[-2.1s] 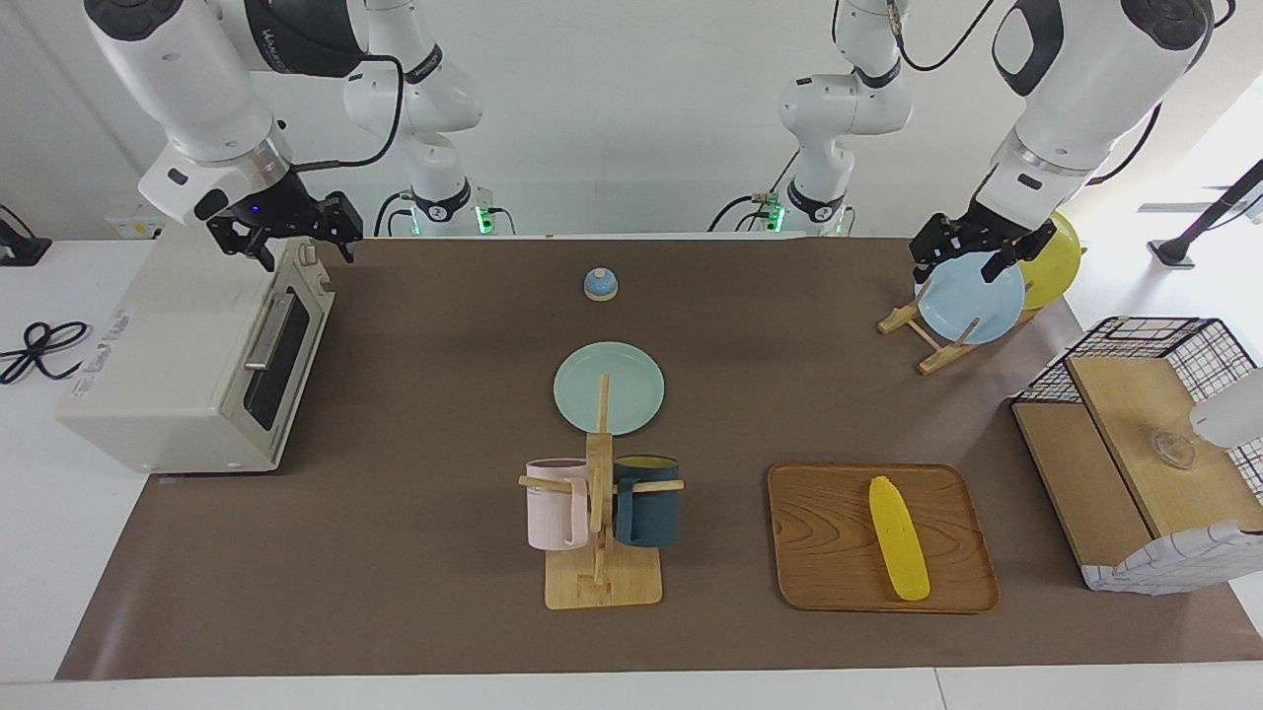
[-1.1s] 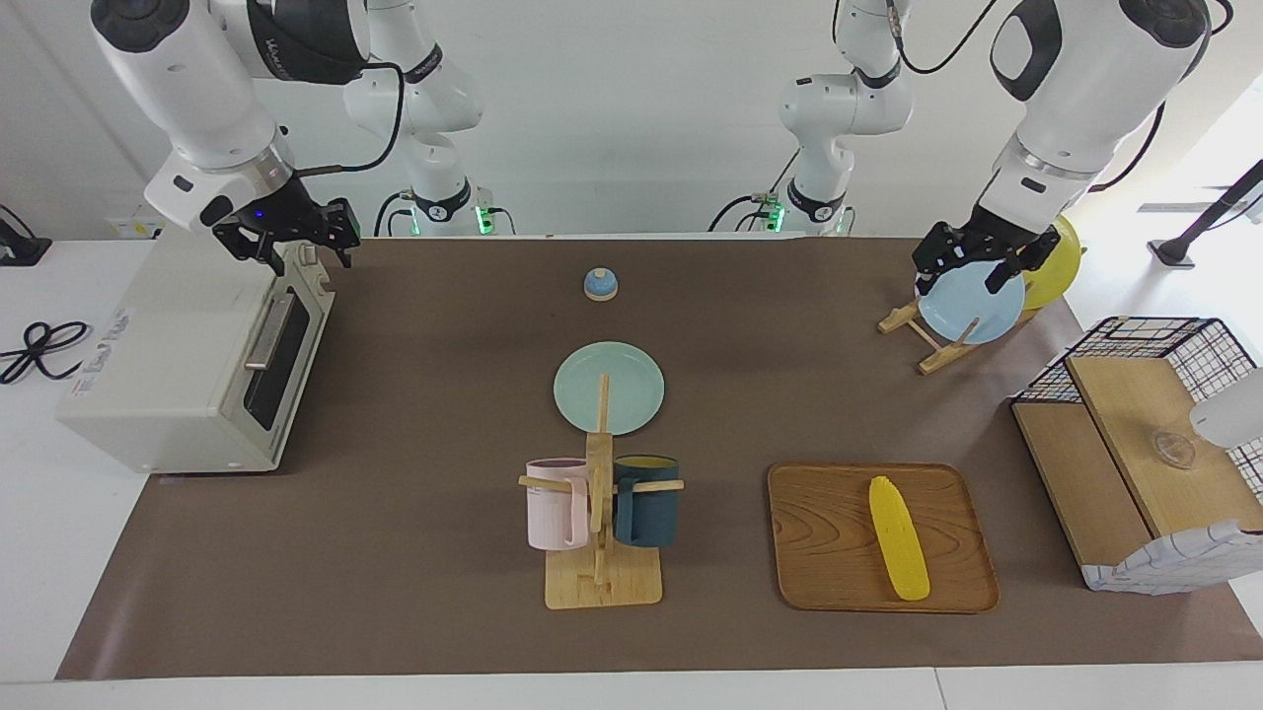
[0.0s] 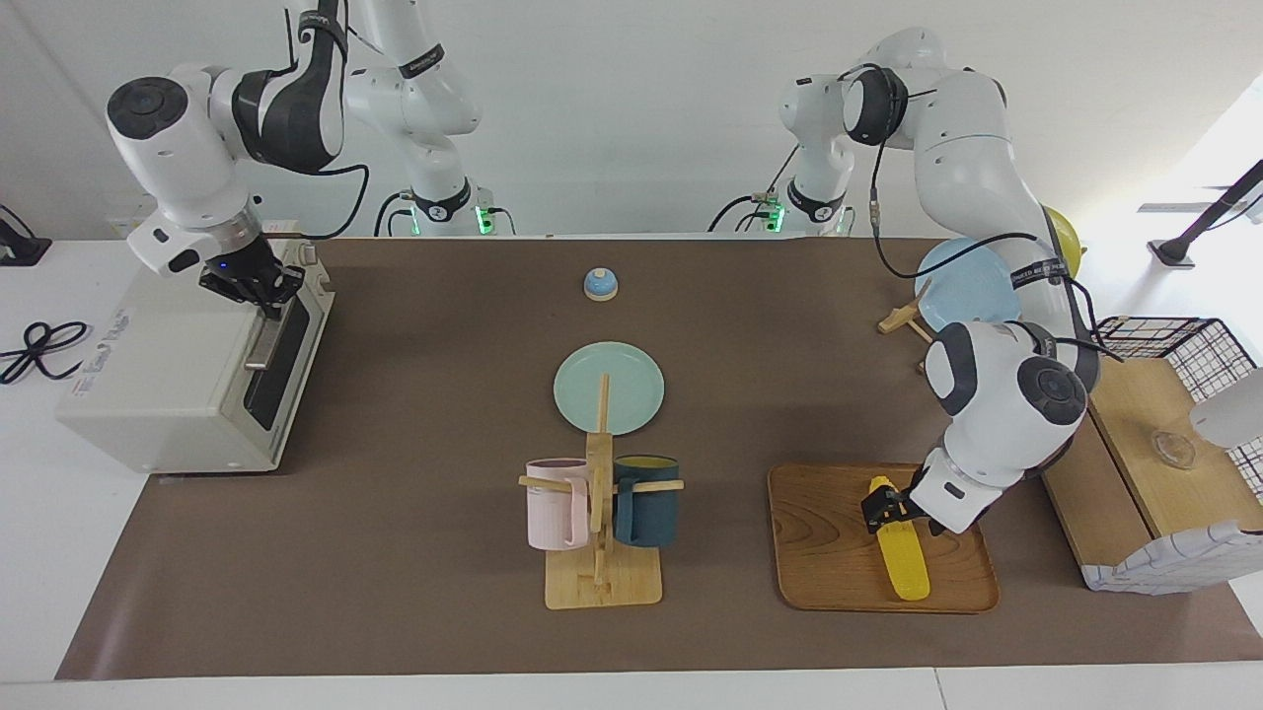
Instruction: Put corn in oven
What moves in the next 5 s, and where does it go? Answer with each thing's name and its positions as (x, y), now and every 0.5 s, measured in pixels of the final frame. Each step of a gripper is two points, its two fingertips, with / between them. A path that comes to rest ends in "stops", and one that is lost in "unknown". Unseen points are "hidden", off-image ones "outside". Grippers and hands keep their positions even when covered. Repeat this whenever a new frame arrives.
yellow corn cob: (898, 536) (898, 536) (899, 530) (818, 422) (664, 361) (612, 378) stops
oven door with glass window: (278, 357) (279, 357) (283, 357) (306, 365) (330, 380) (340, 387) stops
robot's left gripper: (877, 531)/(935, 532) (880, 545)/(931, 548) (886, 542)/(921, 544) (801, 425)/(837, 423) (630, 353)/(662, 354) (589, 386)/(619, 387) (587, 389)/(630, 390) (676, 368)/(731, 365) (865, 341)/(925, 339) (919, 268)/(982, 266) (919, 274)/(982, 272)
robot's right gripper: (273, 314)/(273, 314) (269, 316)/(269, 316) (277, 317)/(277, 317) (342, 344)/(343, 344) (384, 380)/(385, 379) (398, 393)/(398, 393) (432, 397)/(466, 391) (478, 387)/(534, 381) (518, 362)/(576, 355) (652, 387)/(707, 384) (661, 395)/(690, 394)

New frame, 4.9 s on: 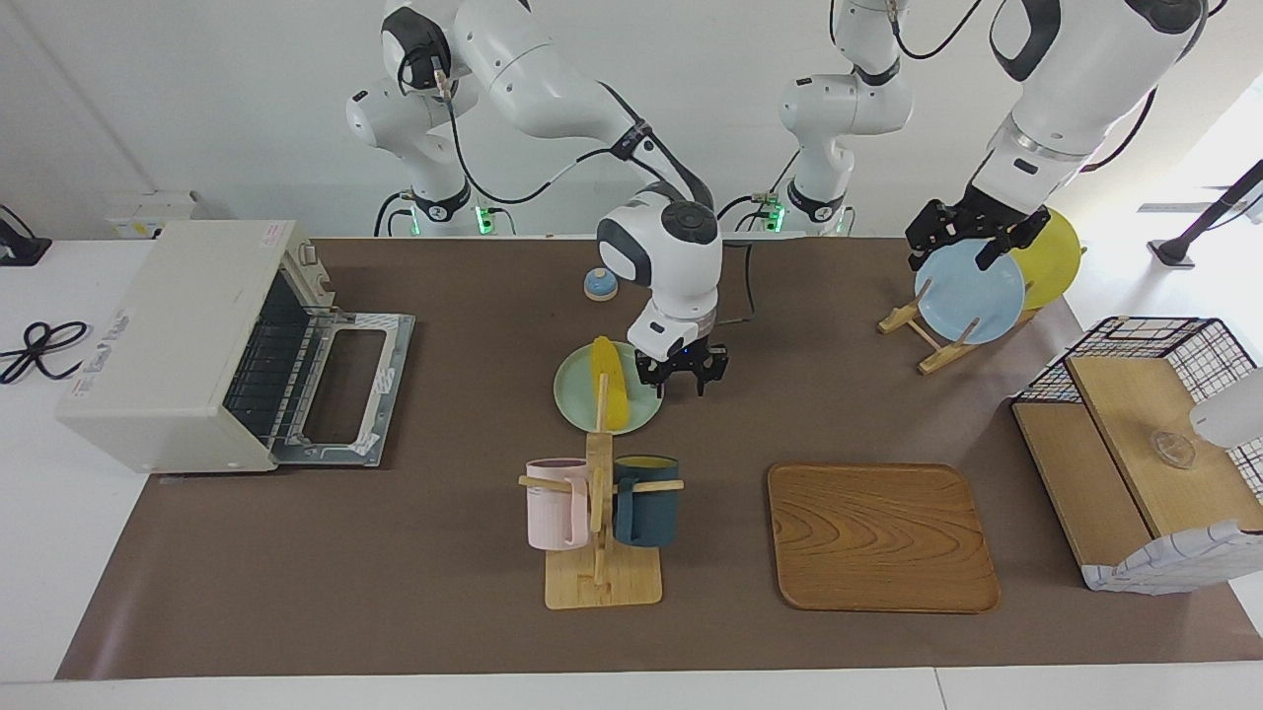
yellow corn cob: (612, 383) (612, 382) (595, 381) (506, 380) (363, 362) (300, 356) (267, 353) (271, 351) (282, 350) stops
pale green plate: (608, 387) (608, 387) (596, 387) (520, 384) (375, 364) (313, 356) (281, 355) stops
robot's left gripper: (918, 267)/(981, 265) (918, 294)/(980, 292) (909, 295)/(972, 294) (917, 296)/(980, 294) stops
robot's right gripper: (659, 396)/(698, 394) (652, 389)/(674, 389) (657, 383)/(659, 383) (583, 384)/(584, 384) (430, 359)/(432, 360) (366, 354)/(367, 354) (336, 351)/(337, 351) (323, 352)/(327, 353) (323, 358)/(349, 358) (412, 381)/(412, 381) (416, 398)/(417, 398)

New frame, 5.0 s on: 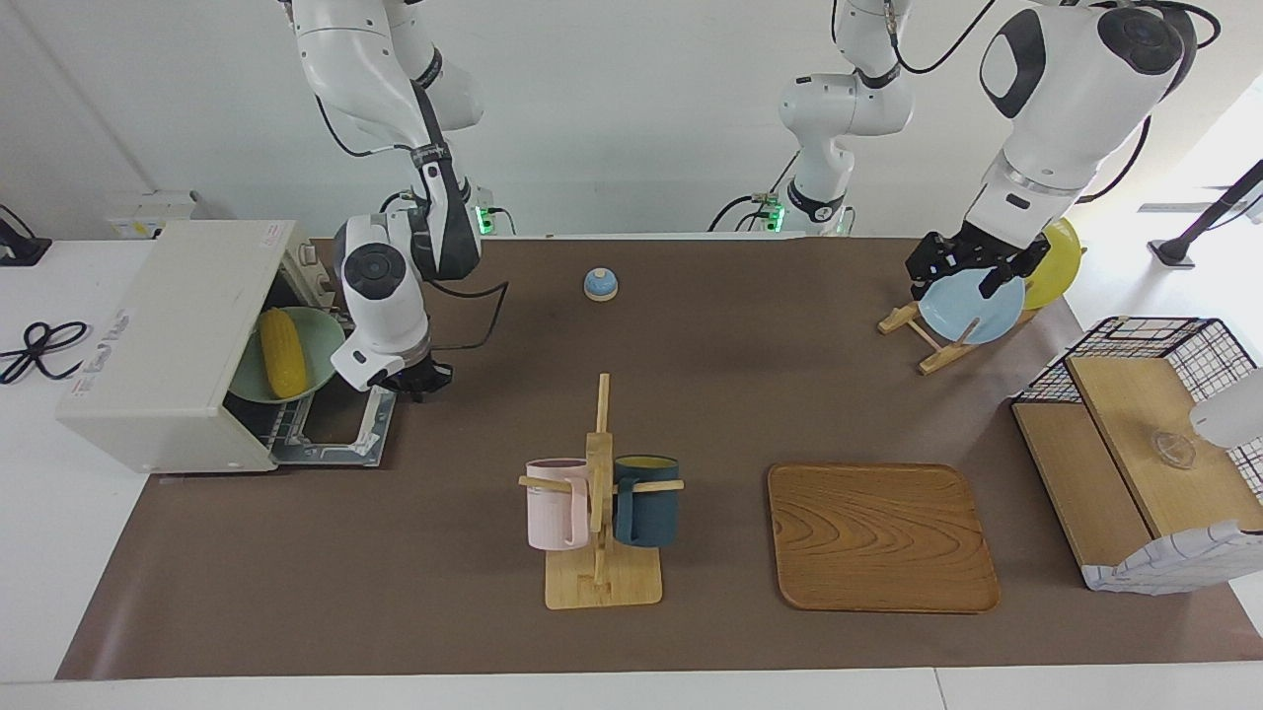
oven door with glass window: (345, 389) (341, 385) (311, 368) (279, 357) stops
robot's right gripper: (416, 398)/(417, 398) (401, 392)/(401, 392) (344, 347)/(345, 347) (276, 322)/(279, 322) (300, 310)/(351, 304) (330, 315)/(397, 309) (298, 283)/(365, 280) (289, 283)/(356, 281) (285, 282)/(352, 281) (259, 274)/(327, 275) (261, 274)/(330, 274)

